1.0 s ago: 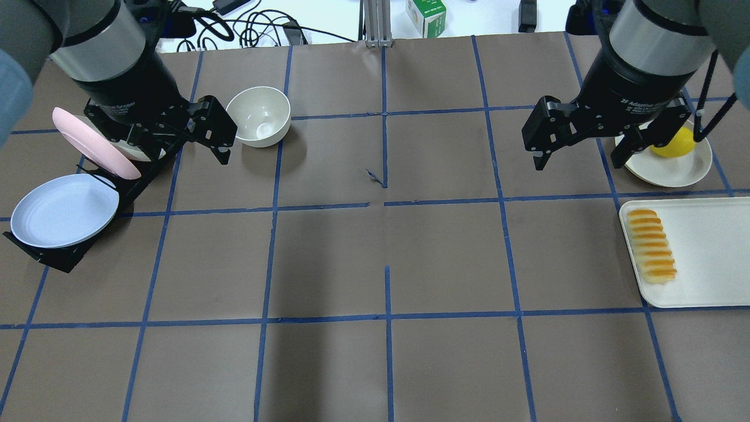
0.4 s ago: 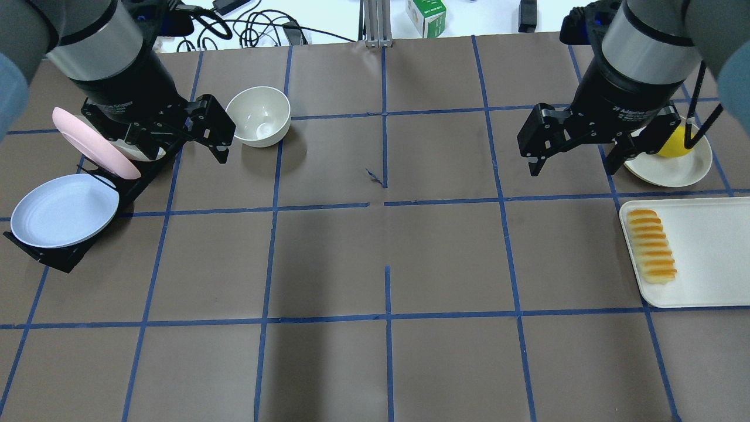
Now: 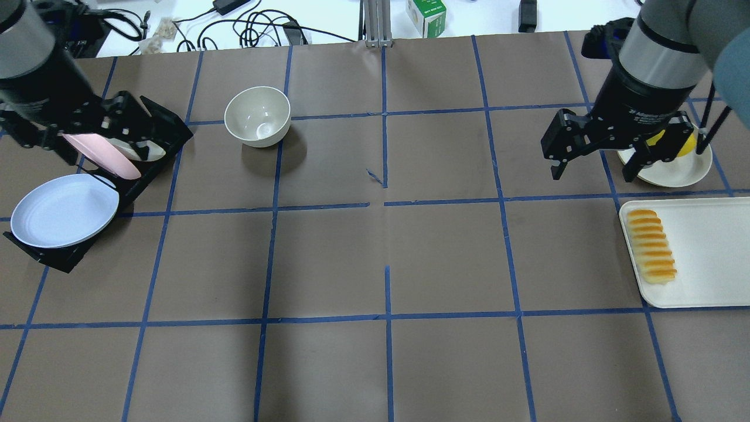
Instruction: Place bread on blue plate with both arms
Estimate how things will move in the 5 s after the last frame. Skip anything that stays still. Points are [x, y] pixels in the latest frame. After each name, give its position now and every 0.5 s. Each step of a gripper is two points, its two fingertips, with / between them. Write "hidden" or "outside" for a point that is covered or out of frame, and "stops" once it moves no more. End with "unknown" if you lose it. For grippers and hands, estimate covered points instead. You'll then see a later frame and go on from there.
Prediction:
blue plate: [64, 211] [64, 211] [64, 211] [64, 211] [64, 211] [64, 211] [67, 211] [56, 206] [30, 202] [54, 200] [164, 203]
ridged golden bread: [652, 246] [652, 246] [652, 246] [652, 246] [652, 246] [652, 246] [652, 246] [652, 245] [659, 224] [645, 209] [597, 204]
robot's left gripper: [80, 164]/[145, 159] outside/[51, 202] outside/[25, 228] outside/[24, 227] outside/[29, 237] [11, 251]/[30, 240] [21, 240]/[25, 238] [10, 228]/[10, 228] outside outside [58, 235]/[58, 235]
robot's right gripper: [556, 175]/[621, 177] [640, 173]/[696, 173] [666, 202]/[717, 203] [653, 215]/[701, 217] [643, 223]/[689, 227] [637, 230]/[680, 234] [635, 234]/[671, 237] [642, 233]/[658, 235] [659, 218]/[665, 218] [652, 184]/[657, 185] [597, 170]/[601, 171]

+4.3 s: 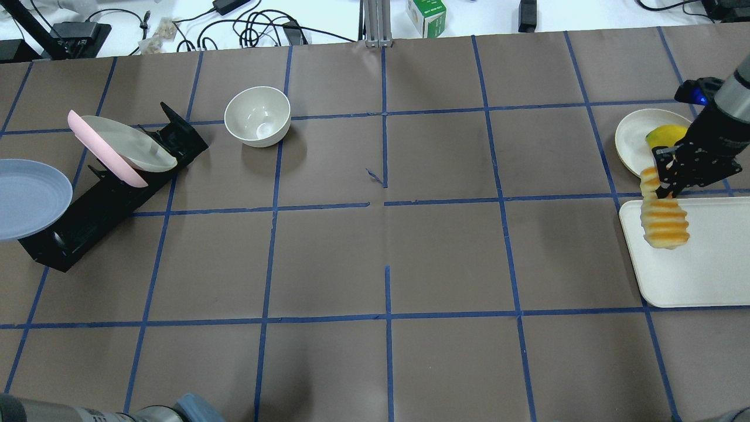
blue plate: [14, 199] [123, 202] [233, 205] [342, 208] [366, 214] [378, 220] [375, 225] stops
ridged golden bread: [663, 211] [615, 206] [566, 201] [518, 196] [493, 195] [467, 196] [427, 202] [375, 216] [372, 229] stops
robot's left gripper: outside outside [181, 222]/[181, 222] [303, 227]/[303, 227] [335, 238]/[335, 238] [323, 238]/[338, 230] [282, 209]/[323, 190] [231, 177]/[283, 172] [196, 140]/[256, 141] [150, 151]/[215, 148] [151, 152]/[214, 148]
robot's right gripper: [660, 198]/[666, 199] [618, 171]/[623, 172] [560, 174]/[565, 175] [522, 178]/[526, 180] [492, 178]/[496, 180] [453, 179]/[457, 180] [409, 187]/[413, 188] [370, 208]/[374, 209] [366, 228]/[374, 229] [352, 211]/[389, 214] [397, 168]/[443, 169]

